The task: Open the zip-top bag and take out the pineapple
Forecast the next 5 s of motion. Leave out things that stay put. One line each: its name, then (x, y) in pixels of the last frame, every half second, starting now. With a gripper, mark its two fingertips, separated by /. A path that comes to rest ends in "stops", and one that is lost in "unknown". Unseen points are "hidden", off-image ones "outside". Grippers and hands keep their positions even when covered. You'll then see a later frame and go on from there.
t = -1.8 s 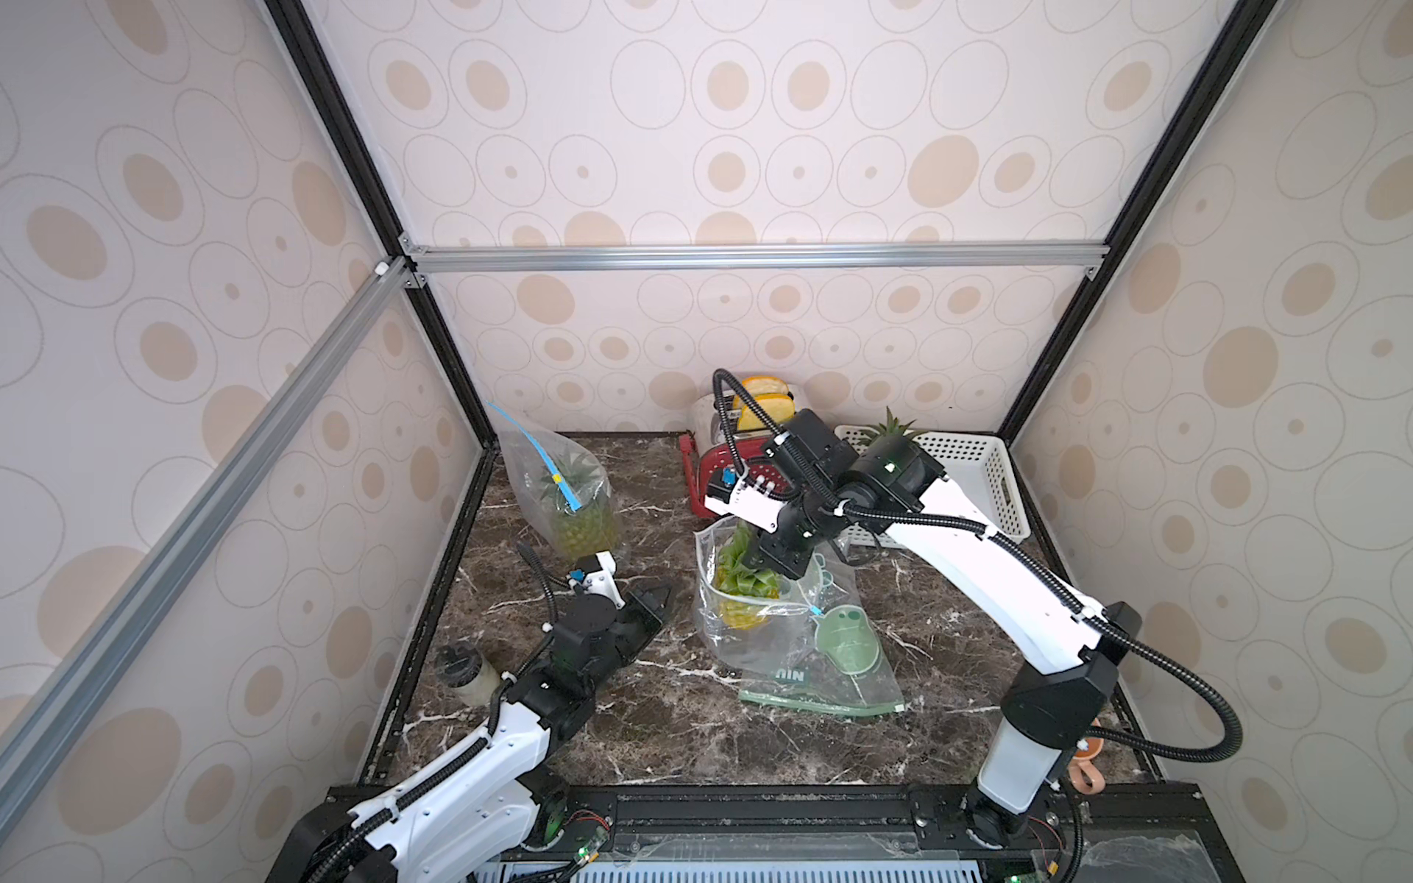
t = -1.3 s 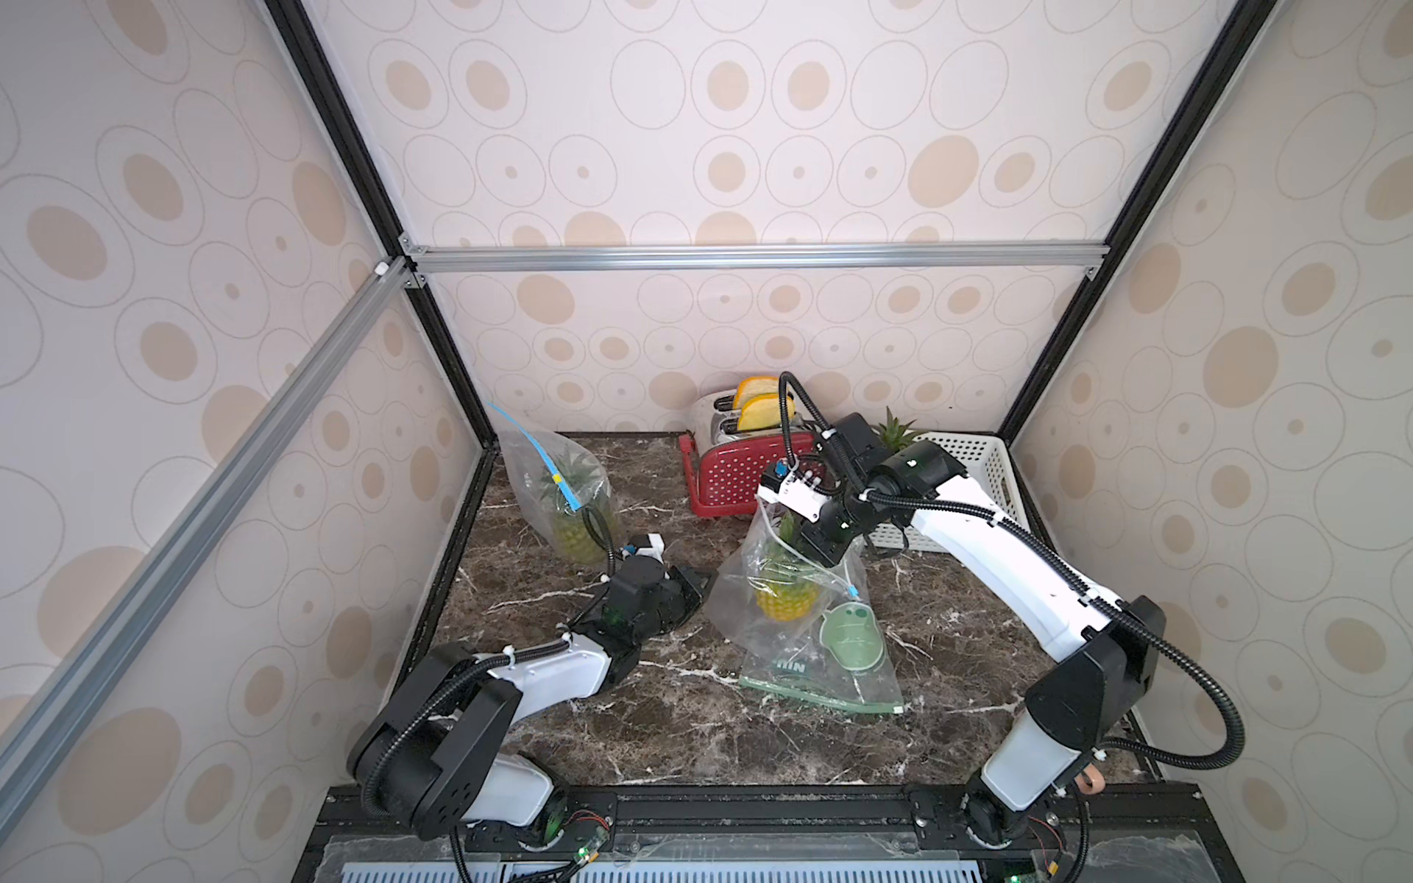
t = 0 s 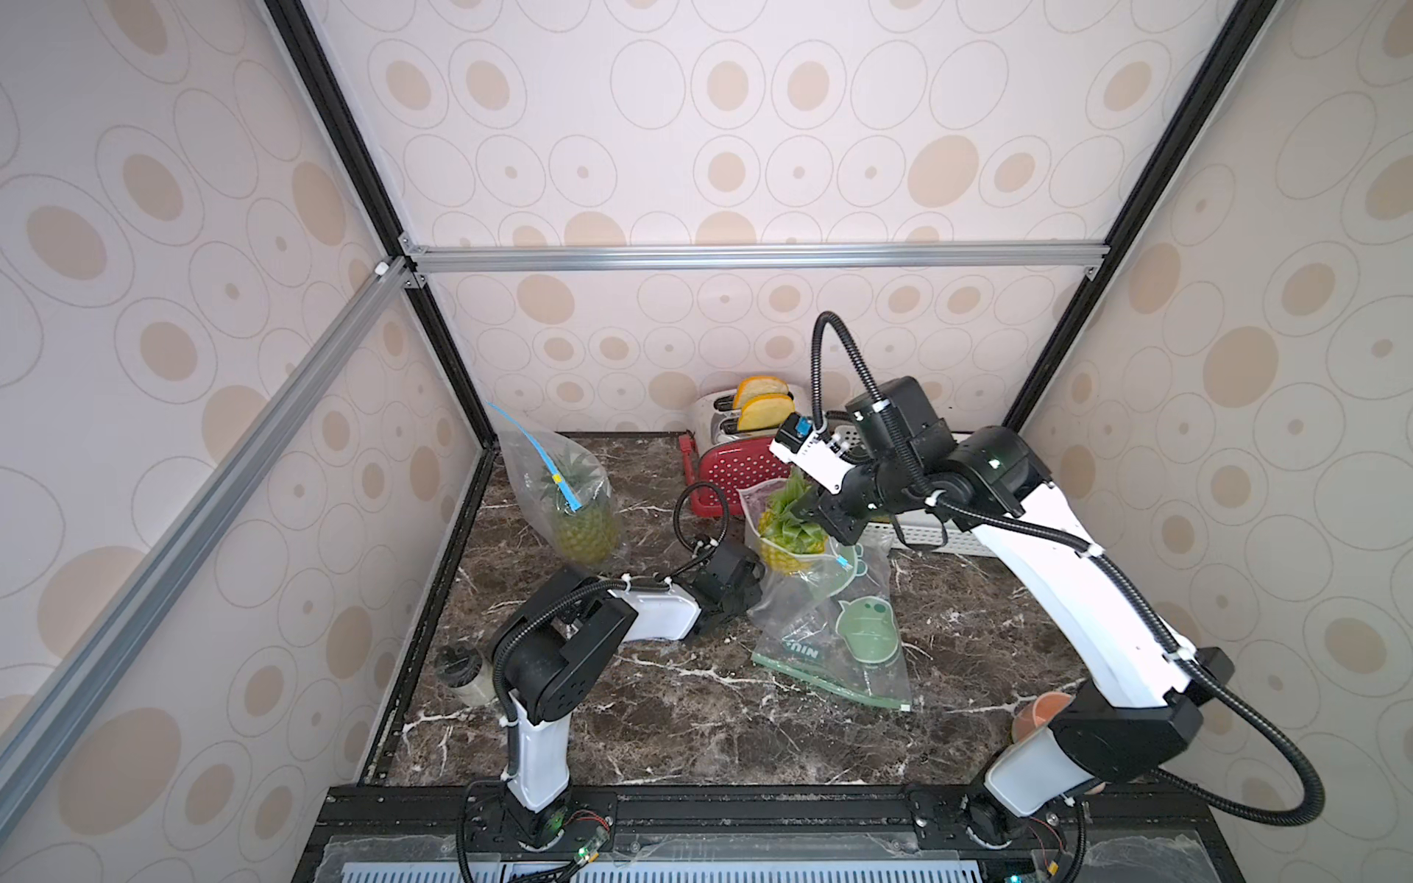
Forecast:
yellow pineapple: (793, 523) (813, 509) (808, 504) (764, 494) (754, 487) (758, 479) (760, 471) (800, 461) (847, 483) (831, 540) (799, 570)
clear zip-top bag: (795, 563) (804, 555) (799, 549) (766, 534) (744, 520) (731, 502) (736, 479) (775, 466) (829, 510) (828, 564) (799, 586)
robot's left gripper: (748, 590)/(748, 590) (745, 591)/(745, 591) (710, 581)/(716, 579) (743, 601)/(783, 609) (748, 568)/(807, 574) (728, 561)/(786, 563) (757, 549)/(758, 549) (713, 552)/(713, 552) (657, 574)/(677, 569) (658, 558)/(695, 549) (708, 516)/(731, 507)
robot's right gripper: (795, 512)/(799, 507) (833, 498)/(838, 493) (831, 494)/(836, 490) (775, 479)/(781, 476) (758, 478)/(765, 476) (781, 472)/(788, 471) (782, 469)/(789, 467) (837, 436)/(843, 433) (892, 466)/(899, 462) (845, 528)/(851, 524) (818, 549)/(822, 544)

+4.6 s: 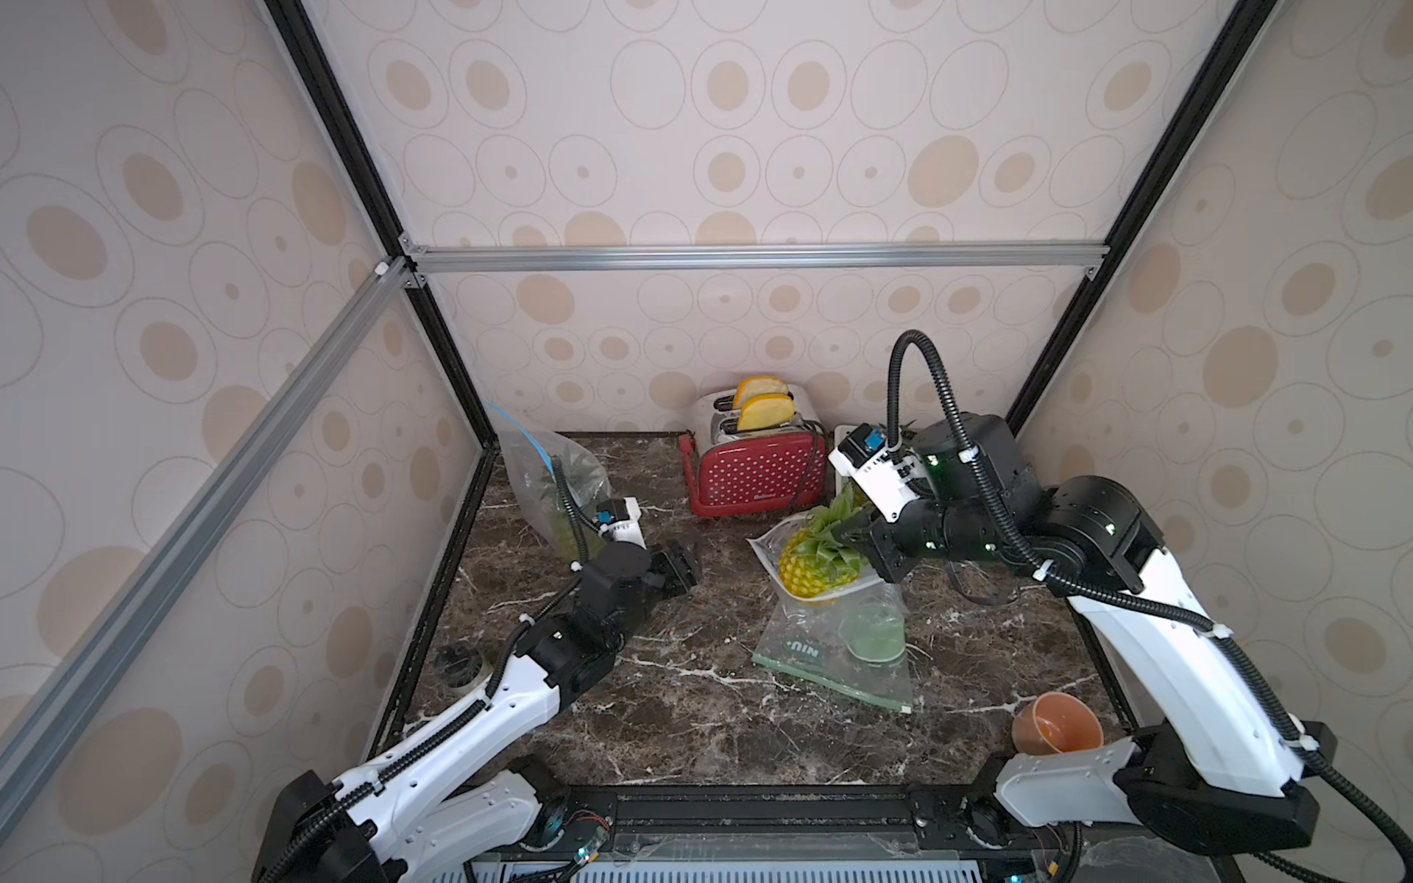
yellow pineapple: (826, 552) (793, 574) (783, 573) (773, 572) (764, 574) (739, 582) (737, 592) (722, 605) (709, 603) (723, 599) (736, 613)
clear zip-top bag: (826, 574) (793, 589) (787, 596) (781, 603) (772, 605) (752, 617) (755, 627) (740, 623) (733, 625) (739, 633) (731, 676)
robot's left gripper: (662, 547)/(696, 536) (715, 506)/(738, 500) (698, 524)/(722, 535) (708, 541)/(732, 552) (715, 543)/(727, 549) (749, 520)/(750, 521) (767, 523)/(767, 523) (765, 501)/(766, 501) (772, 493)/(772, 493) (808, 513)/(808, 513) (800, 555)/(802, 556)
robot's right gripper: (838, 532)/(843, 528) (813, 551)/(817, 546) (800, 548)/(804, 543) (791, 547)/(794, 542) (785, 546)/(788, 541) (756, 559)/(758, 554) (745, 564)/(747, 559) (730, 580)/(733, 574) (721, 571)/(723, 566) (725, 570)/(728, 564) (747, 572)/(749, 565)

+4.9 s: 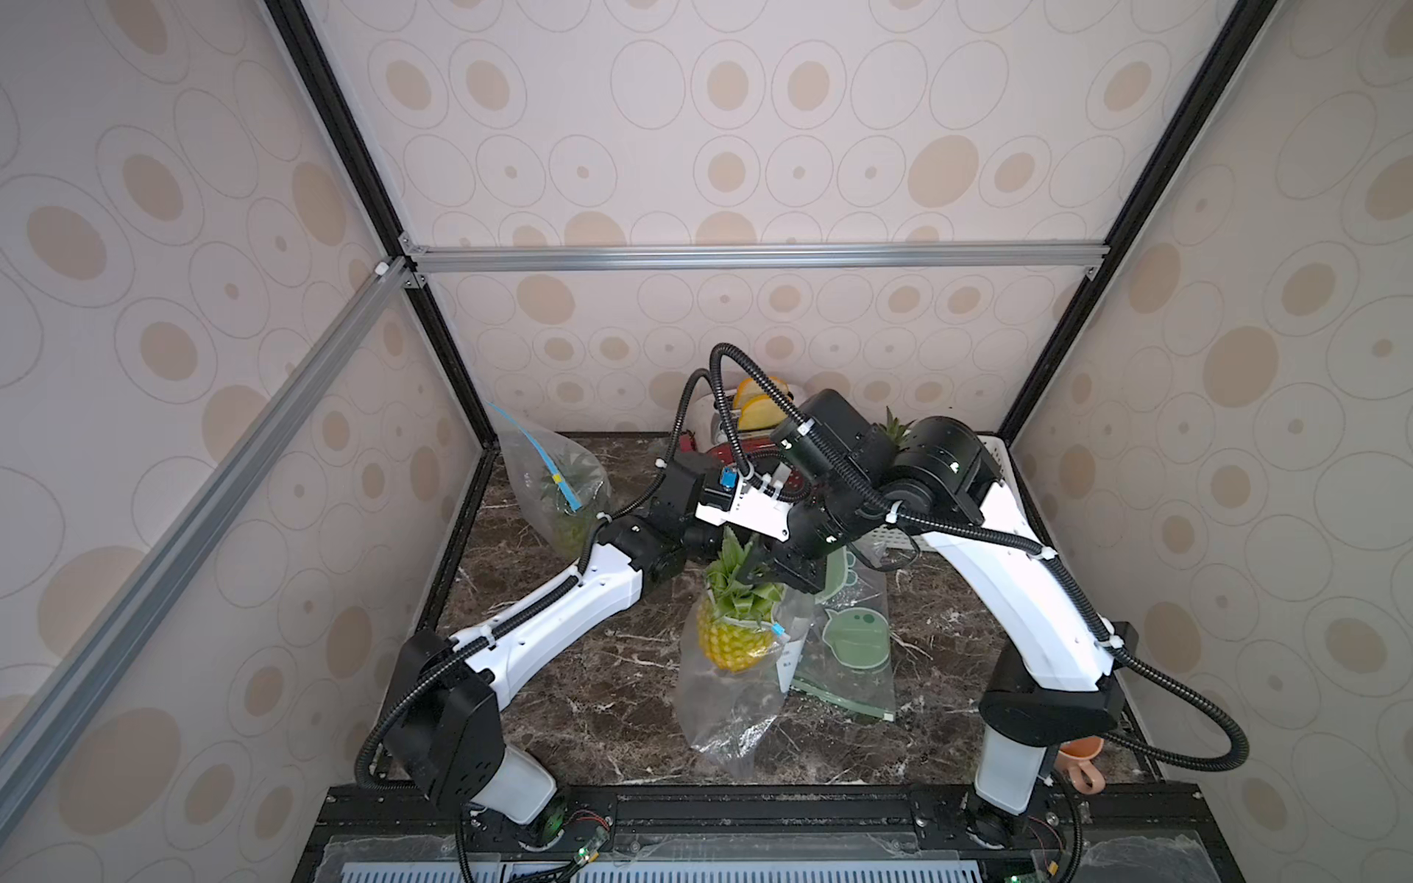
clear zip-top bag: (735, 673) (713, 688) (688, 693) (681, 704) (698, 683) (681, 670) (654, 660) (647, 662) stops
robot's left gripper: (805, 544)/(807, 545) (784, 556)/(796, 563) (729, 531)/(756, 543) (715, 545)/(743, 557) (724, 521)/(761, 534) (711, 453)/(762, 464) (666, 485)/(710, 488) (665, 568)/(665, 568) (669, 584)/(669, 584) stops
robot's right gripper: (742, 576)/(744, 569) (758, 569)/(761, 562) (769, 561)/(772, 555) (765, 571)/(768, 564) (769, 558)/(772, 552) (755, 553)/(759, 549) (749, 565)/(752, 562) (726, 585)/(730, 582) (707, 602)/(731, 582) (706, 592)/(745, 565) (696, 580)/(732, 559)

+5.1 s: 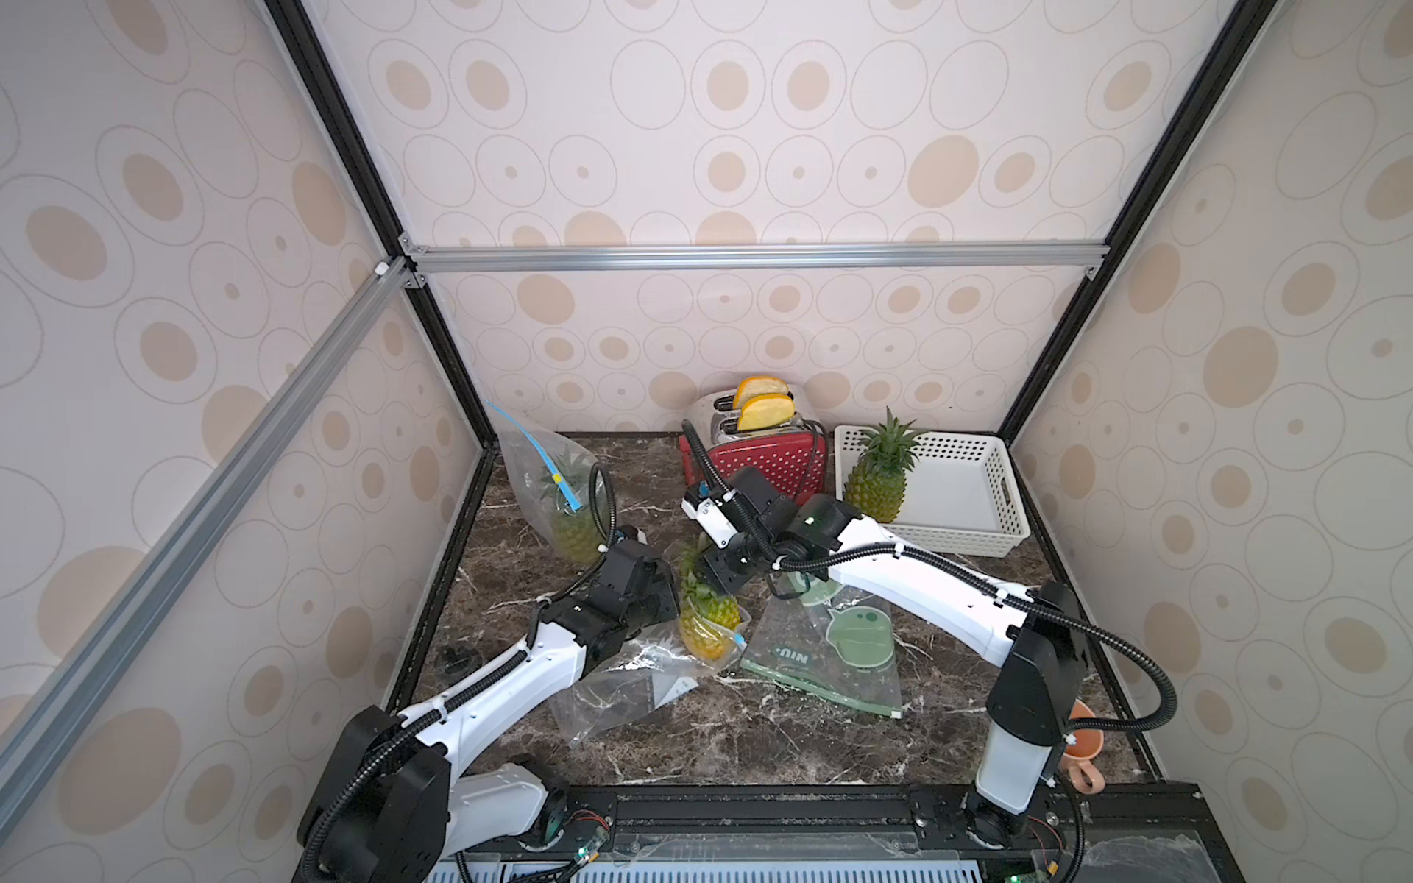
yellow pineapple: (709, 609) (711, 605) (742, 587) (771, 603) (768, 603) (778, 597) (787, 564) (814, 512) (890, 489) (974, 476) (962, 483)
clear zip-top bag: (642, 671) (642, 671) (682, 660) (702, 664) (706, 664) (731, 668) (737, 660) (739, 654) (728, 658) stops
robot's left gripper: (668, 590)/(668, 590) (668, 589)/(668, 589) (674, 606)/(674, 606) (664, 590)/(664, 590) (716, 632)/(717, 632) (747, 649)/(747, 649) (750, 643)/(750, 643) (749, 643)/(749, 643) (725, 635)/(725, 635) (717, 585)/(740, 583) (706, 534)/(738, 533)
robot's right gripper: (697, 576)/(722, 562) (710, 567)/(711, 567) (744, 549)/(745, 548) (772, 565)/(773, 565) (770, 562)/(771, 562) (777, 564)/(778, 563) (797, 520)/(799, 520) (821, 482)/(823, 481) (902, 448)/(903, 448) (1000, 433)/(1002, 433) (968, 446)/(970, 446)

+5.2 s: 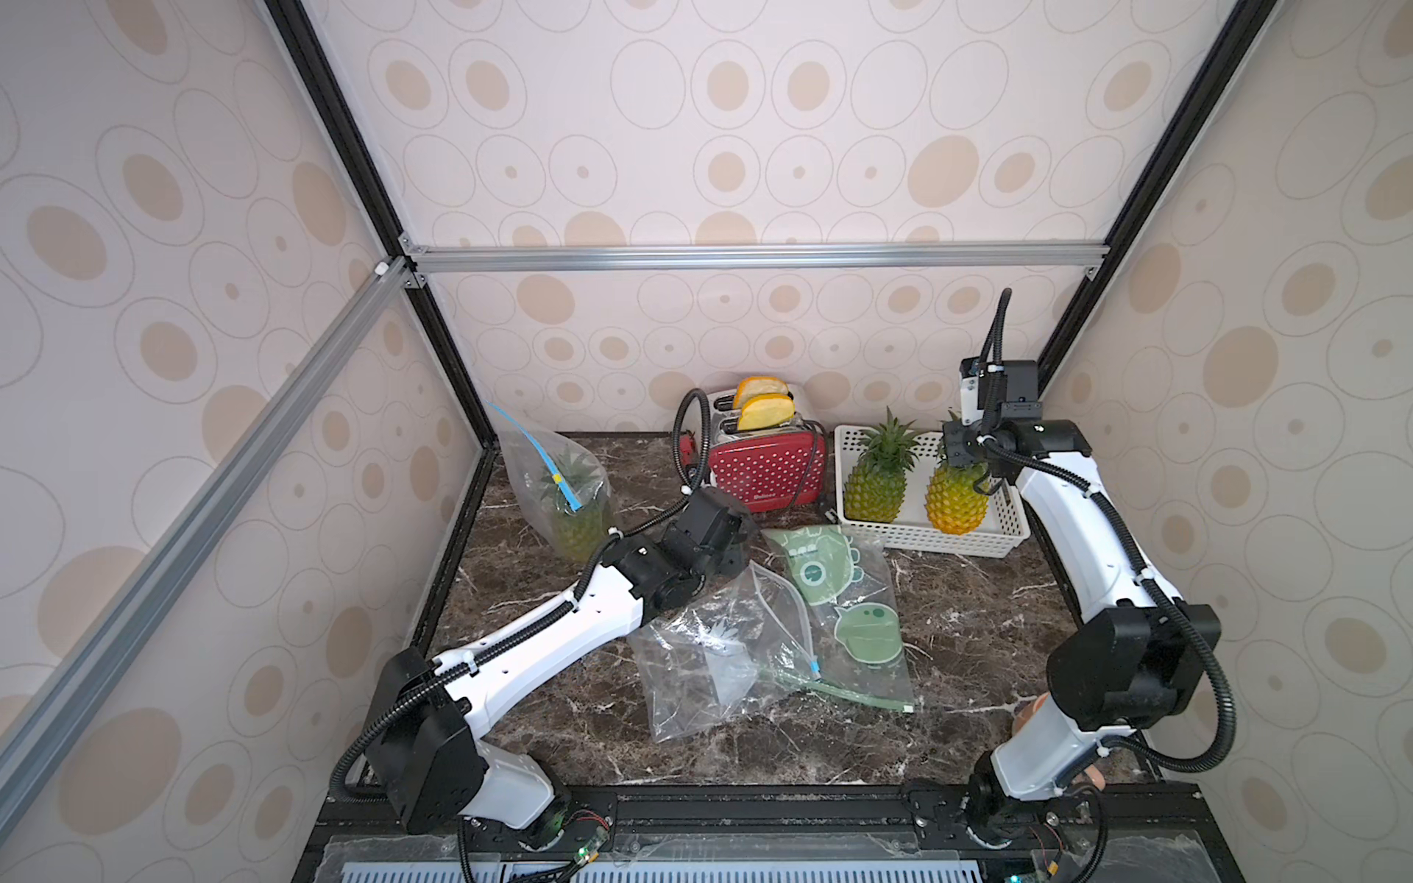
yellow pineapple: (958, 486) (946, 478) stops
blue-zip bag containing a pineapple: (563, 494) (563, 494) (563, 494) (563, 494) (563, 494) (566, 497) (570, 499) (572, 496) (573, 490) (633, 476) (708, 480)
robot's left gripper: (702, 533)/(733, 532) (702, 527)/(732, 525) (698, 525)/(727, 522) (681, 516)/(714, 511) (614, 487)/(655, 474) (543, 454)/(593, 443) (542, 483)/(586, 474) (552, 485)/(591, 477) (572, 476)/(573, 476) (583, 419)/(583, 419) (689, 477)/(689, 477)
robot's right gripper: (966, 438)/(967, 438) (959, 422)/(959, 422) (947, 435)/(947, 435) (940, 441)/(946, 441) (928, 446)/(965, 448) (844, 484)/(882, 475) (834, 495)/(872, 486) (835, 501)/(871, 492) (828, 505)/(859, 497) (815, 582)/(843, 571) (830, 604)/(861, 597)

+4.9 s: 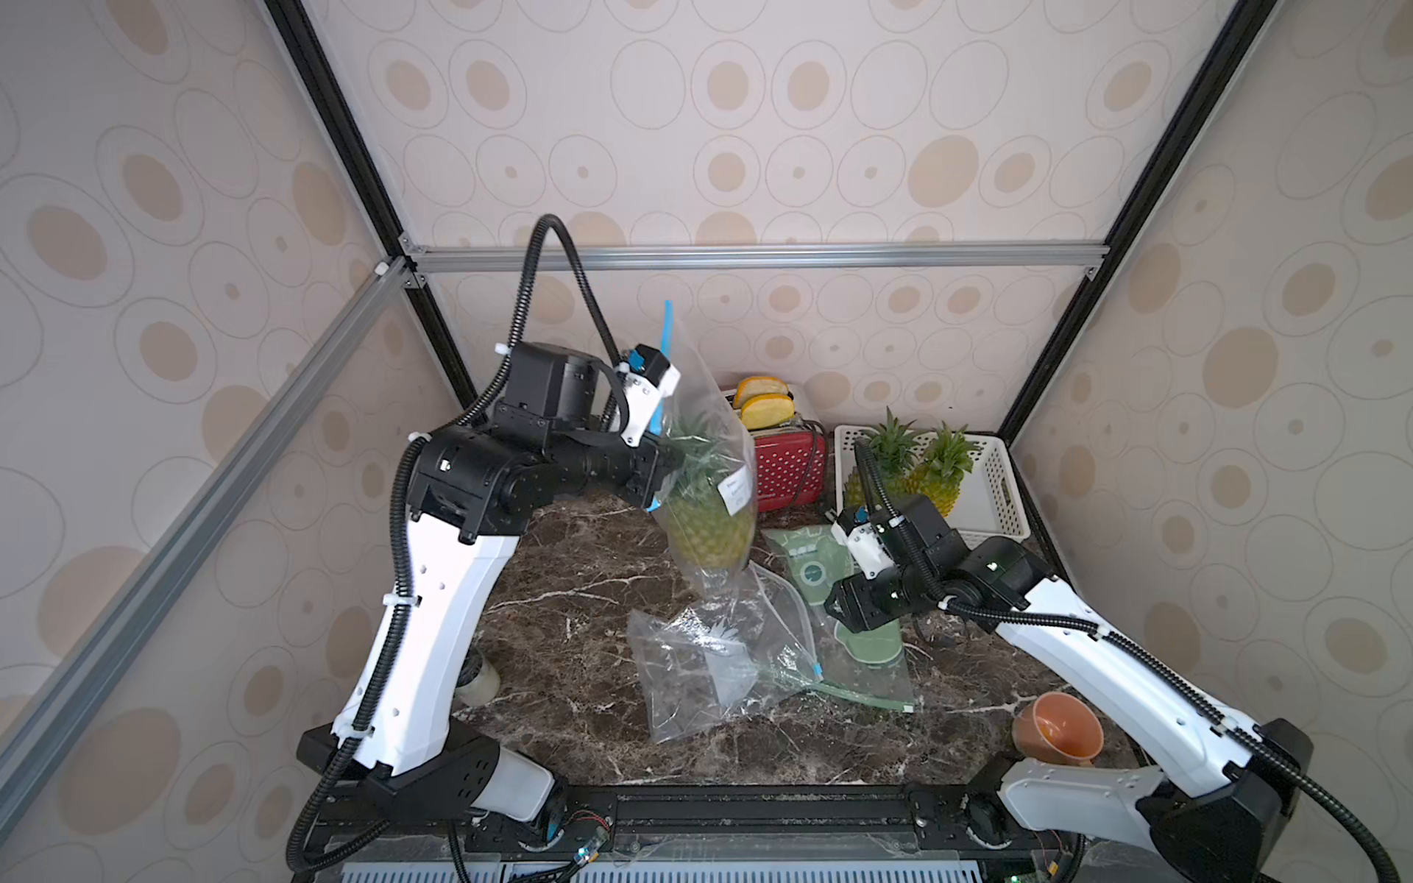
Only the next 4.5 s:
clear zip-top bag: (722, 651) (711, 664) (709, 684) stops
blue-zip bag containing a pineapple: (702, 459) (746, 616) (742, 645) (737, 651) (734, 657) (733, 662) stops
robot's left gripper: (674, 456)/(675, 456) (745, 605)/(746, 606) (733, 626)/(733, 627) (718, 624)/(733, 645) (668, 564)/(702, 591) (494, 540)/(544, 535) (474, 559)/(518, 550) (499, 568)/(541, 561) (493, 575)/(534, 568) (515, 578)/(556, 573)
robot's right gripper: (826, 605)/(857, 598) (838, 592)/(870, 589) (827, 581)/(857, 575) (817, 573)/(844, 563) (778, 600)/(798, 566) (723, 657)/(725, 606) (710, 669)/(699, 617) (690, 681)/(680, 638) (690, 678)/(684, 652) (684, 637)/(684, 635)

